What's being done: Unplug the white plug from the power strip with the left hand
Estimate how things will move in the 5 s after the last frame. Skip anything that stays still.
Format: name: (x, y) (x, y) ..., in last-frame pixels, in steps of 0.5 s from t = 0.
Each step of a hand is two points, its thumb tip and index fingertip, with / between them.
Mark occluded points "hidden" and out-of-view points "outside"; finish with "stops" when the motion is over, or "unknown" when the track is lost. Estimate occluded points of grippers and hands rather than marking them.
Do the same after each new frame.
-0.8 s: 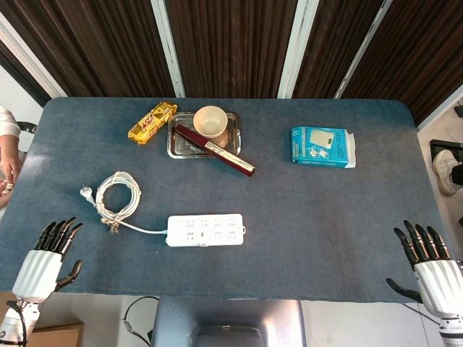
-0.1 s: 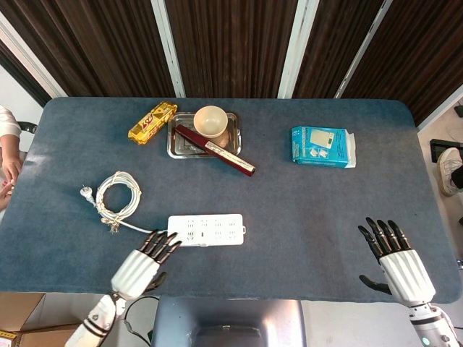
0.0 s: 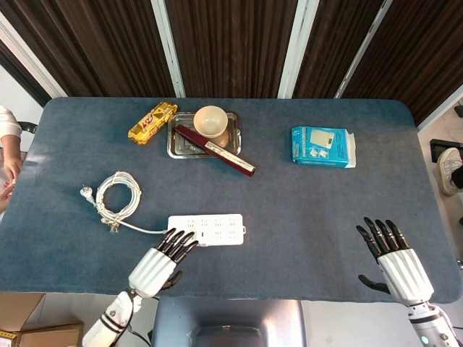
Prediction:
white plug: (203, 239) hidden hidden hidden hidden hidden hidden hidden (176, 241) (151, 242) (127, 245)
left robot hand: (181, 271)/(198, 241) (200, 256)/(216, 226) (207, 248)/(221, 217) (208, 246)/(219, 221) (209, 248)/(218, 228) (210, 251)/(219, 232) (211, 254)/(220, 235) (212, 254)/(220, 236) (189, 250)/(198, 231) (156, 250)/(160, 230) (129, 255)/(132, 227)
right robot hand: (359, 276)/(357, 226) (358, 276)/(355, 226) (360, 275)/(356, 226) (355, 276)/(348, 227) (320, 271)/(304, 231) (276, 262)/(255, 236) (252, 261)/(231, 240) (246, 262)/(224, 241) (255, 252)/(234, 229) (286, 248)/(266, 221) (321, 248)/(305, 216)

